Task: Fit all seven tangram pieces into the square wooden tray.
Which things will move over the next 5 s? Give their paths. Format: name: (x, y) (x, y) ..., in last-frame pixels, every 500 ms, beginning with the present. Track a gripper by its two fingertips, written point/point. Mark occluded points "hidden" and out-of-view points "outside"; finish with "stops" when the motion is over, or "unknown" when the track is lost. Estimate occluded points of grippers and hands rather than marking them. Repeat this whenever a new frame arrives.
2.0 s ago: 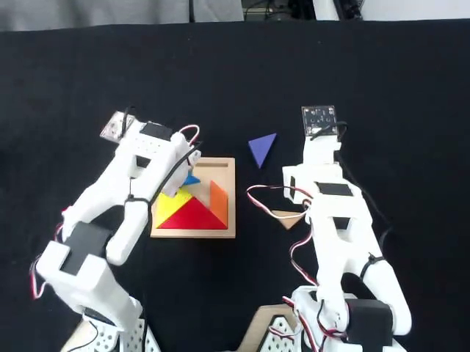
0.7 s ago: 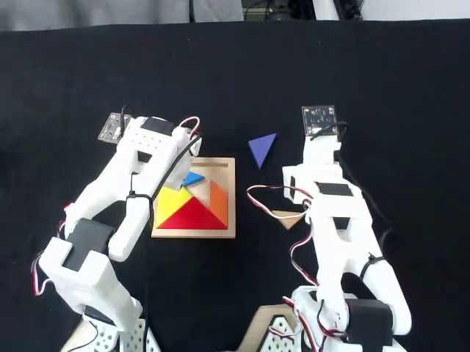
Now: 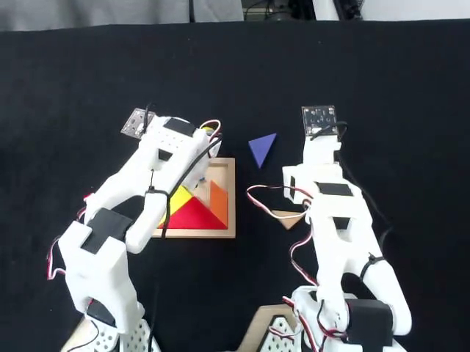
small blue triangle: (190, 177) (189, 177) hidden hidden hidden (178, 169) stops
left gripper: (187, 173)/(208, 169) (167, 169)/(188, 165) (185, 177)/(200, 177) (189, 176)/(203, 177) (178, 171)/(192, 173) (160, 163)/(171, 165) (135, 128)/(116, 158) (99, 136)/(109, 160) (77, 191)/(115, 188) (78, 213)/(116, 207) (85, 210)/(127, 210)
right gripper: (301, 181)/(327, 181) (301, 181)/(327, 181) (301, 181)/(327, 181) (301, 181)/(327, 181) (301, 181)/(327, 181) (301, 181)/(327, 181) (301, 181)/(327, 181) (300, 181)/(326, 181) (300, 179)/(326, 179) (302, 175)/(327, 175) (303, 169)/(328, 169)

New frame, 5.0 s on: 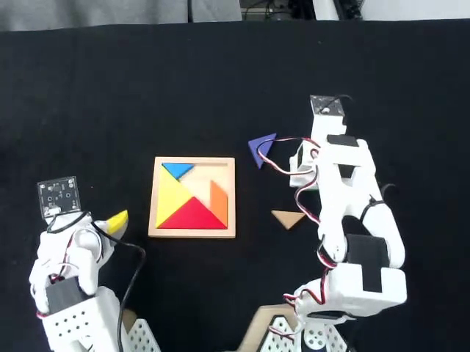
right gripper: (303, 169)/(328, 169) (279, 168)/(303, 164) (254, 167)/(277, 159) (220, 173)/(241, 161) (190, 183)/(209, 170) (189, 184)/(208, 172) (189, 186)/(208, 174) (203, 173)/(219, 169) (202, 176)/(218, 172) (204, 172)/(219, 169) (209, 177)/(221, 173)

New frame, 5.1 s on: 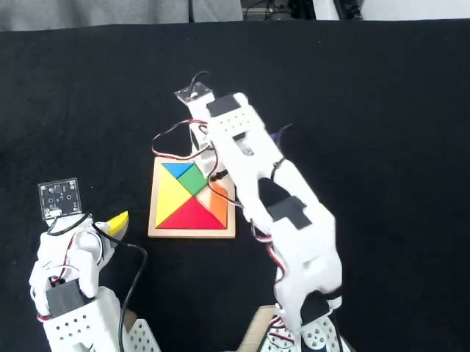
small tan triangle: hidden (289, 218) hidden hidden hidden (286, 210) hidden hidden (208, 197) hidden (198, 162)
right gripper: (210, 179)/(222, 174) (279, 183)/(292, 177) (282, 198)/(293, 189) (285, 213)/(293, 201) (287, 224)/(293, 209) (283, 218)/(290, 203) (259, 202)/(270, 190) (215, 196)/(230, 190) (198, 192)/(215, 189) (196, 172)/(215, 169) (197, 152)/(216, 149)

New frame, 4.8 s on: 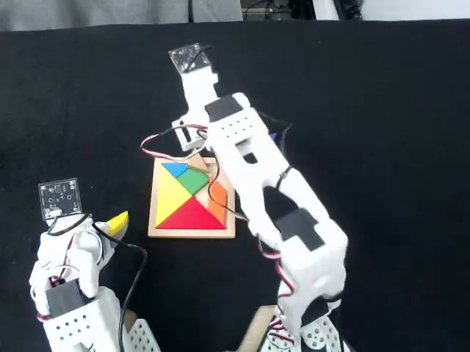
small tan triangle: (198, 162) (198, 162) (200, 172) (200, 184) (198, 196) (200, 198) (203, 196) stops
right gripper: (195, 153)/(217, 149) (198, 152)/(214, 148) (200, 159)/(213, 156) (198, 167)/(210, 163) (193, 177)/(204, 173) (186, 194)/(197, 189) (191, 188)/(203, 183) (202, 179)/(213, 175) (208, 181)/(219, 176) (211, 189)/(222, 183) (236, 174)/(247, 169)

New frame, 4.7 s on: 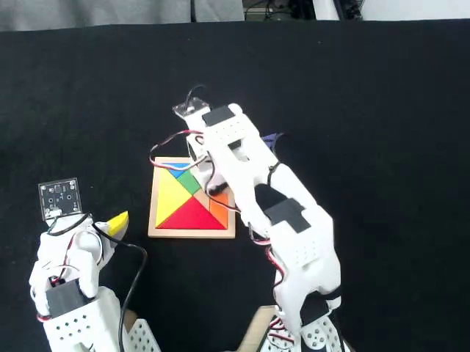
purple triangle: (262, 147) (262, 147) (263, 149) (265, 154) (266, 158) (266, 160) (265, 160) (264, 164) (260, 177) hidden (263, 181)
right gripper: (212, 193)/(223, 187) (252, 161)/(263, 157) (280, 142)/(292, 138) (293, 142)/(304, 138) (305, 142)/(316, 138) (300, 144)/(311, 141) (291, 148)/(302, 144) (284, 158)/(295, 154) (279, 182)/(289, 174) (262, 188)/(277, 175) (258, 187)/(276, 170)

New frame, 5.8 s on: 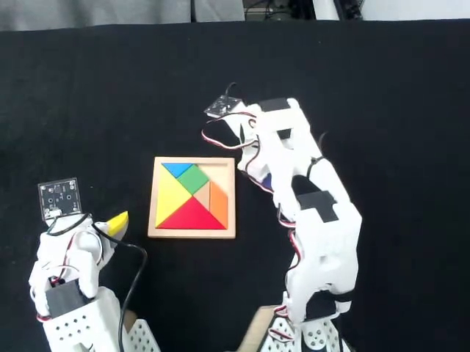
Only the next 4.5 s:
purple triangle: (263, 179) (255, 174) (241, 171) (224, 170) (217, 172) stops
left gripper: (85, 211)/(128, 211) (85, 211)/(128, 211) (85, 211)/(128, 211) (85, 211)/(128, 211) (85, 211)/(128, 211) (85, 211)/(128, 211) (86, 213)/(130, 213) (86, 206)/(135, 206) (72, 165)/(140, 165) (48, 211)/(133, 211)
right gripper: (257, 184)/(272, 169) (249, 179)/(263, 164) (235, 177)/(250, 162) (217, 176)/(232, 162) (210, 176)/(225, 163) (211, 175)/(227, 161) (250, 166)/(266, 155) (304, 156)/(319, 148) (321, 162)/(333, 157) (323, 192)/(332, 189)

